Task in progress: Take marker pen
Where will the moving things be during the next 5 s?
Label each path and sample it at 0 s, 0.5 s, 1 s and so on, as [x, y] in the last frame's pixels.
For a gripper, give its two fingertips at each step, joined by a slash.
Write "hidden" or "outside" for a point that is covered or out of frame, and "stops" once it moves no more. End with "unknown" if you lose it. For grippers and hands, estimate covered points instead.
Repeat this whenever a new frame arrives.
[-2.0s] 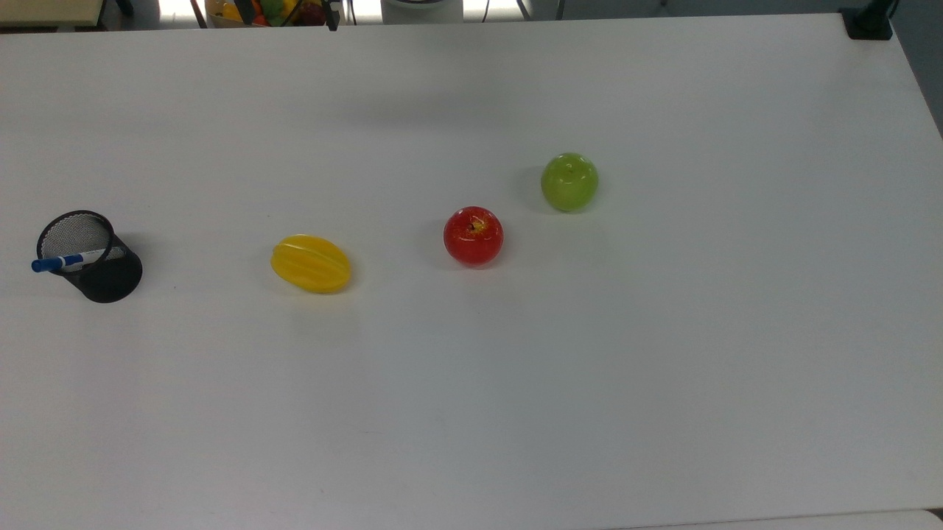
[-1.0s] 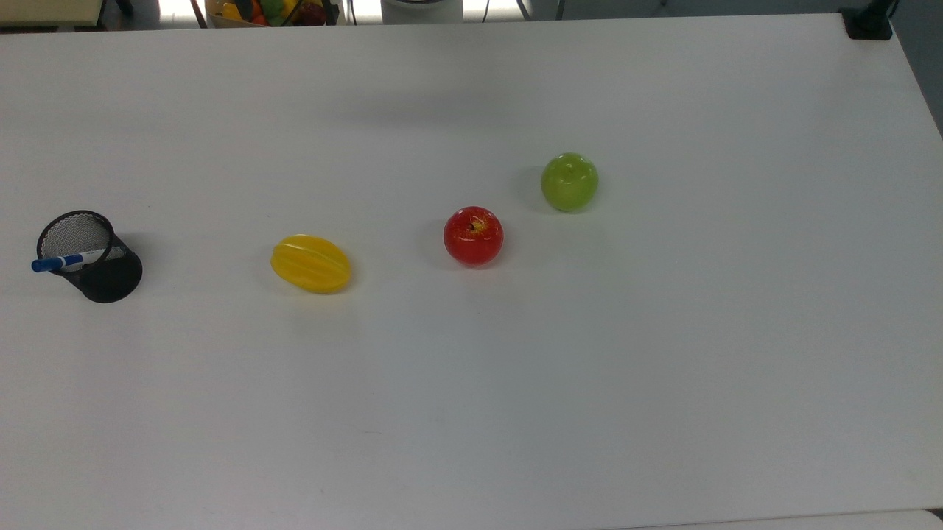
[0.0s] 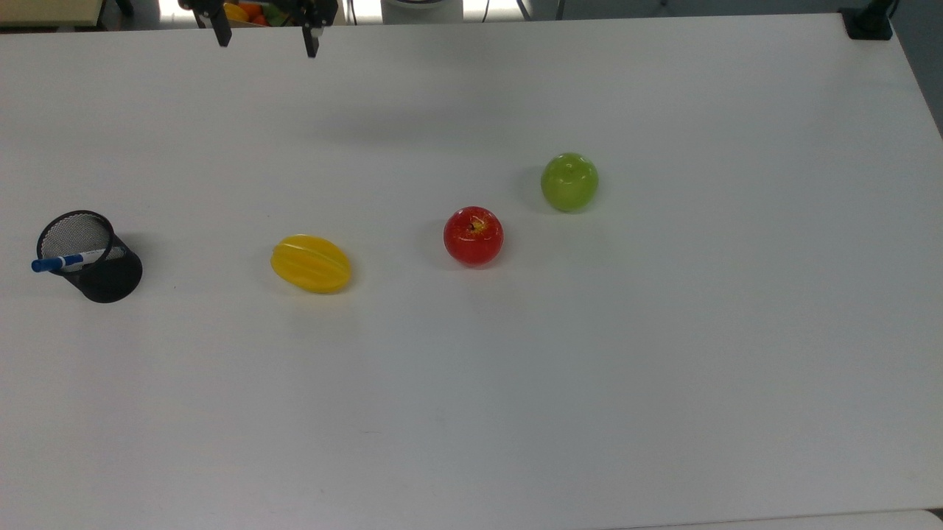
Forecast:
blue and white marker pen: [81, 259] [81, 259] [81, 259] [81, 259] [81, 259] [81, 259] [80, 258] [80, 258] [80, 258] [75, 258] [35, 245]
gripper: [229, 44]/[309, 55] [162, 100]/[239, 119] [95, 140]/[166, 167] [52, 158]/[117, 190] [31, 189]/[91, 223] outside/[48, 241] outside/[41, 264] [10, 249]/[53, 279] [26, 266]/[37, 274] [26, 267]/[35, 273] outside

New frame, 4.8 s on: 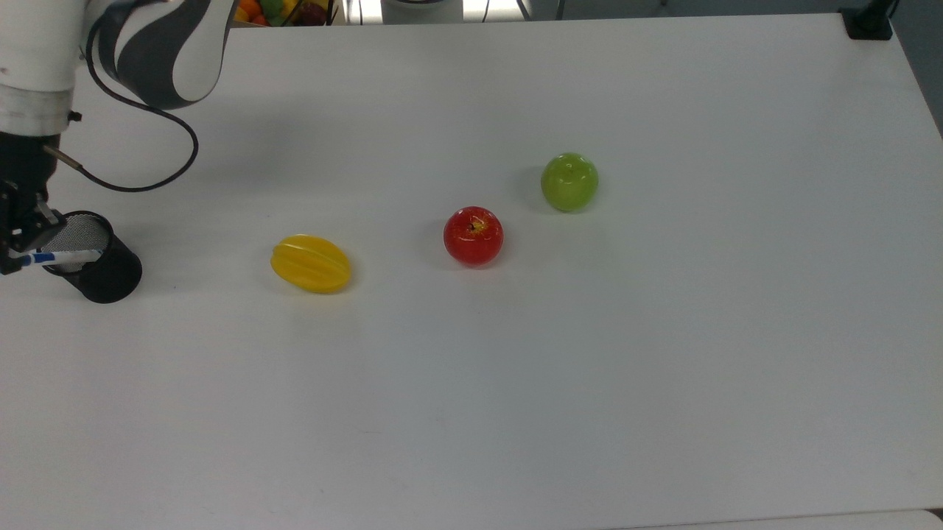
blue and white marker pen: [50, 258] [14, 227] [144, 204] [265, 162] [338, 134] [370, 134] [395, 141] [405, 157] [408, 164] stops
gripper: [0, 264]/[10, 271] outside [85, 218]/[97, 223] [223, 184]/[236, 187] [316, 164]/[329, 165] [356, 166]/[368, 166] [385, 178]/[397, 178] [401, 197]/[412, 197] [396, 202]/[418, 202] [388, 204]/[424, 203] [355, 189]/[420, 192]

